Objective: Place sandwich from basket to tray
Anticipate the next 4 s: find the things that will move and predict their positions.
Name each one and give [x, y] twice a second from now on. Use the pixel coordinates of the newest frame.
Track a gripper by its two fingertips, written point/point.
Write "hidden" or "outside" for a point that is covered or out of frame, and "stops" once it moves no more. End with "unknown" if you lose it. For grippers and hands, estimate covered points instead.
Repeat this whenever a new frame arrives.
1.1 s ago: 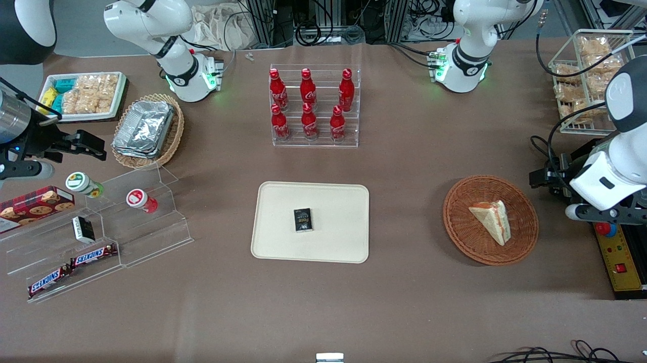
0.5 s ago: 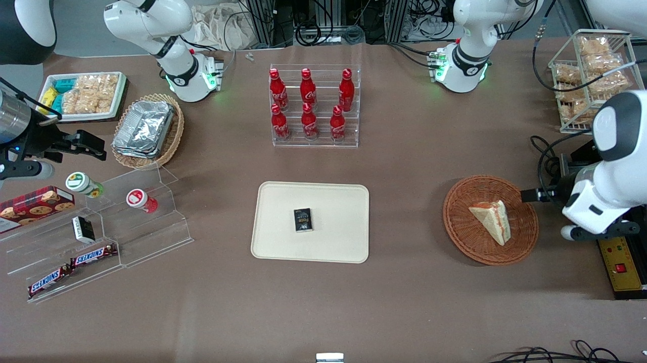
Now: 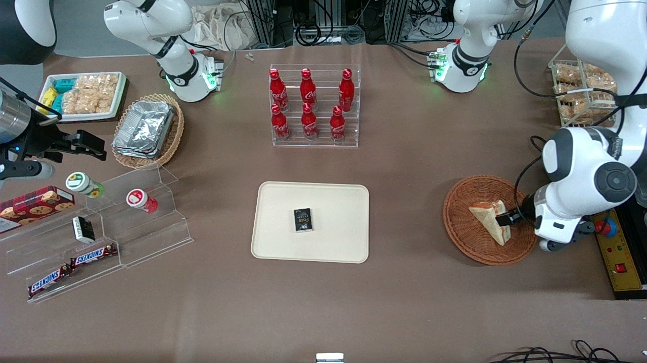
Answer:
triangular sandwich: [492, 220] [492, 220] [491, 218] [497, 216] [497, 212] [388, 221] hidden hidden [350, 226]
gripper: [503, 224]/[528, 211] [492, 218]/[515, 205] [487, 217]/[509, 204] [495, 216]/[504, 210] [492, 206]/[498, 202] [386, 214]/[392, 212] [351, 221]/[356, 220] [343, 227]/[362, 223] [407, 229]/[439, 218]

